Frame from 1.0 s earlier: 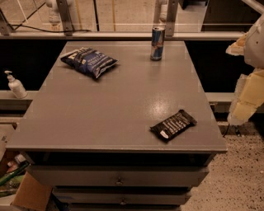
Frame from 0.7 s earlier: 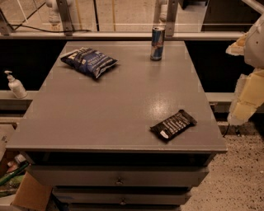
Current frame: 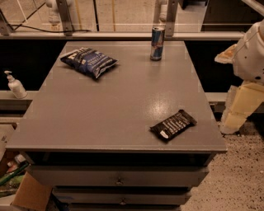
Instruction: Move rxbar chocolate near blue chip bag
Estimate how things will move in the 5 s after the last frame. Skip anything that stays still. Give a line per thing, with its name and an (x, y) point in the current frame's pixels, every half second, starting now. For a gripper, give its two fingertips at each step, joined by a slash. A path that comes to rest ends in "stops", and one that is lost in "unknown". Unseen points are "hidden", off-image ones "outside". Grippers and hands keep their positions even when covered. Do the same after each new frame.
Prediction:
black rxbar chocolate bar: (173, 126) (173, 126) (173, 126) (173, 126) (173, 126) (172, 127) (168, 129) (167, 120) (170, 117) (170, 106) (163, 105)
robot gripper with yellow fingers: (227, 131)/(216, 59) (214, 135)/(202, 68) (201, 138)/(193, 75) (196, 140)/(191, 81) (192, 143)/(190, 88) (188, 139)/(187, 100) (186, 133)/(185, 113) (186, 120)/(185, 117) (189, 117)/(188, 114) (190, 107)/(189, 104) (184, 106)/(183, 103)

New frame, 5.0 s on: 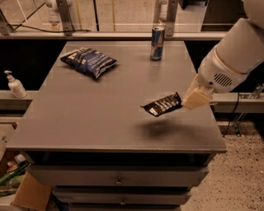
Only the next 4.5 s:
black rxbar chocolate bar: (163, 105) (140, 103) (125, 91) (118, 82) (113, 79) (111, 76) (112, 73) (112, 72) (113, 74) (113, 74)
robot gripper with yellow fingers: (184, 106)/(183, 103) (158, 103)/(157, 100) (141, 90)/(140, 88) (132, 81)/(131, 79) (127, 78)/(126, 76) (123, 75)/(122, 73) (124, 72)/(122, 70) (123, 72)/(123, 65) (118, 79)/(126, 58) (129, 82)/(141, 57)

